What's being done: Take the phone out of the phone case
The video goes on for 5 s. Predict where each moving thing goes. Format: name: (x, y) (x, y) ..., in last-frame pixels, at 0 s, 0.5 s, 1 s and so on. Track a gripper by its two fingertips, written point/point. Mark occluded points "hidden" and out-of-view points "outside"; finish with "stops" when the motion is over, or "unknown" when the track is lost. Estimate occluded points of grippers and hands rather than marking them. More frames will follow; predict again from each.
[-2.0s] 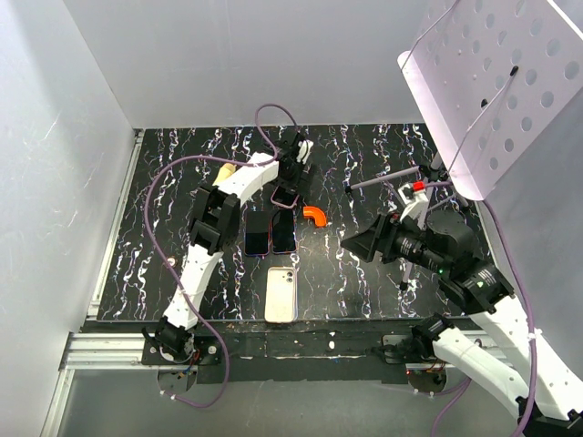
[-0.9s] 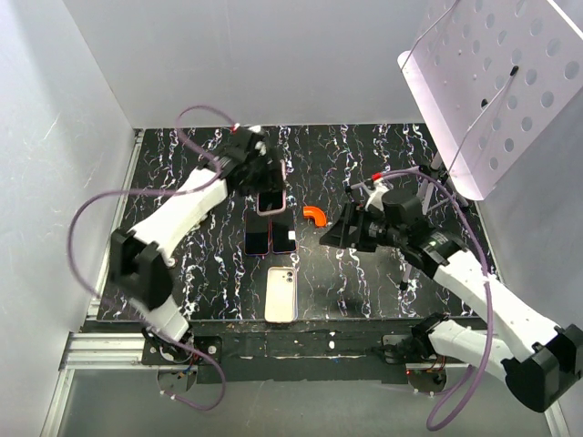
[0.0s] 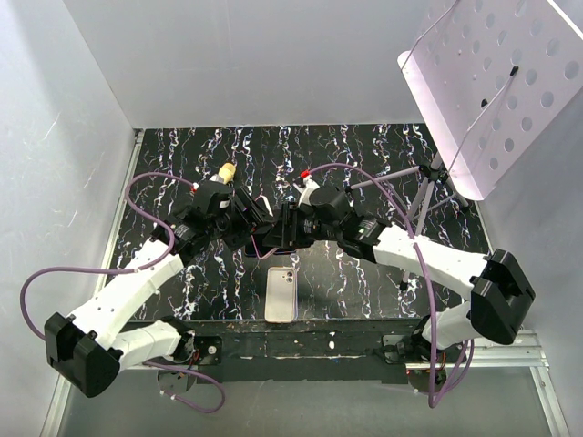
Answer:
black smartphone: (261, 227) (261, 226) (288, 214) (299, 201) (305, 208) (307, 235) (309, 252) (308, 247) (309, 244) (307, 243) (299, 241)
pink phone case: (261, 227) (261, 226) (288, 214) (299, 201) (305, 208) (307, 235) (309, 252) (308, 247) (309, 244) (307, 243) (299, 241)
robot's left gripper: (257, 235)/(273, 221) (254, 233)/(272, 221) (269, 224)/(279, 221) (292, 227)/(293, 227) (301, 230)/(301, 230) (294, 272)/(294, 272) (292, 275)/(292, 276) (292, 272)/(292, 275) (287, 273)/(287, 275) (289, 275)/(288, 276) (285, 282)/(283, 283)
robot's right gripper: (265, 241)/(278, 241) (265, 242)/(267, 242) (292, 230)/(293, 231) (300, 219)/(300, 220) (302, 217)/(303, 218) (319, 230)/(321, 227) (320, 241)/(319, 239) (314, 231)/(313, 230) (317, 224)/(317, 224) (317, 225)/(316, 225) (299, 219)/(297, 219)

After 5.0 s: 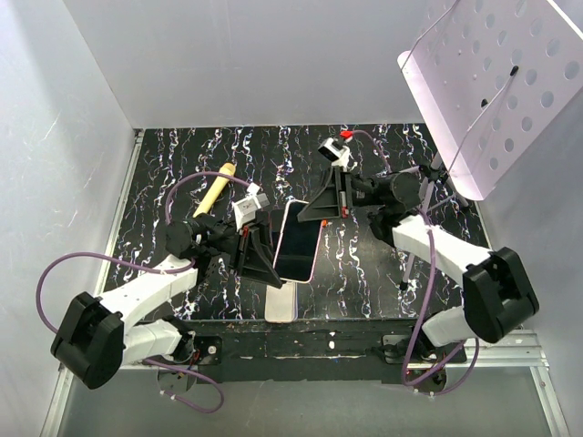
black smartphone: (298, 241) (292, 238) (297, 225) (292, 220) (287, 215) (284, 212) (291, 227) (297, 231) (298, 227) stops
pink phone case: (298, 241) (292, 238) (297, 225) (292, 220) (287, 215) (283, 212) (291, 227) (297, 231) (298, 227) stops
robot's left gripper: (285, 282)/(283, 284) (286, 281)/(284, 284) (292, 264)/(292, 266) (285, 246)/(286, 246) (288, 242)/(289, 242) (273, 223)/(275, 224) (263, 243)/(276, 258) (281, 250)/(282, 252) (283, 258)/(283, 256) (291, 252)/(292, 249) (302, 243)/(302, 243)
robot's right gripper: (297, 218)/(295, 218) (280, 209)/(278, 210) (281, 193)/(279, 194) (281, 183)/(280, 183) (278, 179)/(277, 180) (274, 172)/(272, 175) (273, 200)/(272, 202) (281, 197)/(280, 199) (283, 193)/(283, 195) (283, 193)/(283, 195) (288, 195)/(288, 196)

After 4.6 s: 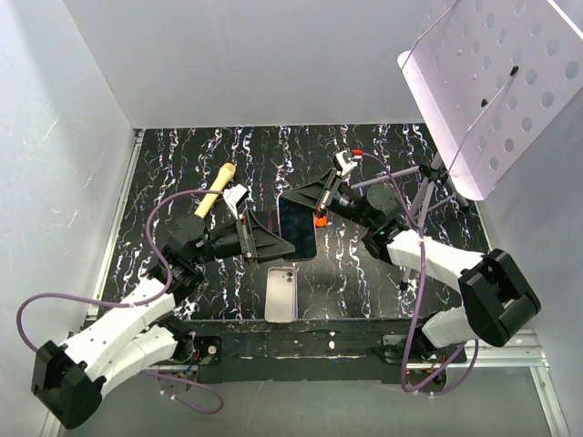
black smartphone: (297, 227) (298, 223) (298, 219) (289, 204) (287, 199) (285, 200) (288, 213) (256, 203) (229, 234) (237, 229) (238, 229)
pink phone case: (297, 227) (298, 223) (298, 219) (289, 204) (287, 199) (285, 200) (322, 196) (338, 197) (342, 199) (347, 205) (353, 206)
robot's left gripper: (293, 250)/(294, 247) (302, 243)/(302, 243) (299, 238)/(299, 238) (291, 222)/(291, 222) (288, 219)/(288, 219) (288, 222)/(288, 222) (288, 233)/(288, 232) (256, 220)/(257, 220) (229, 251)/(230, 251) (237, 242)/(238, 242) (239, 239)/(240, 239)
robot's right gripper: (283, 194)/(283, 196) (288, 194)/(288, 196) (294, 216)/(297, 215) (312, 228)/(315, 224) (311, 229)/(312, 227) (302, 227)/(302, 227) (330, 213)/(331, 213) (348, 221)/(349, 221) (352, 224)/(353, 224) (357, 230)/(358, 230) (364, 232)/(365, 231)

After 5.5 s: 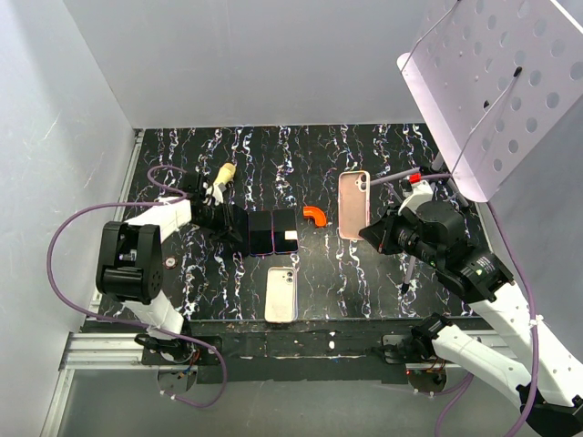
pink phone case: (353, 206) (353, 206) (338, 224) (317, 248) (296, 272) (282, 288) (280, 290) (281, 290) (283, 293) stops
robot's left gripper: (241, 241)/(242, 240) (234, 246)/(245, 242) (219, 244)/(244, 236) (211, 232)/(236, 225) (213, 227)/(239, 220) stops
robot's right gripper: (364, 232)/(365, 232) (362, 232)/(363, 232) (348, 249)/(349, 249) (311, 298)/(311, 298) (297, 303)/(298, 303) (291, 305)/(291, 306) (288, 306)/(289, 307) (287, 305)/(291, 310) (285, 304)/(295, 315) (282, 301)/(299, 317) (286, 295)/(306, 308)

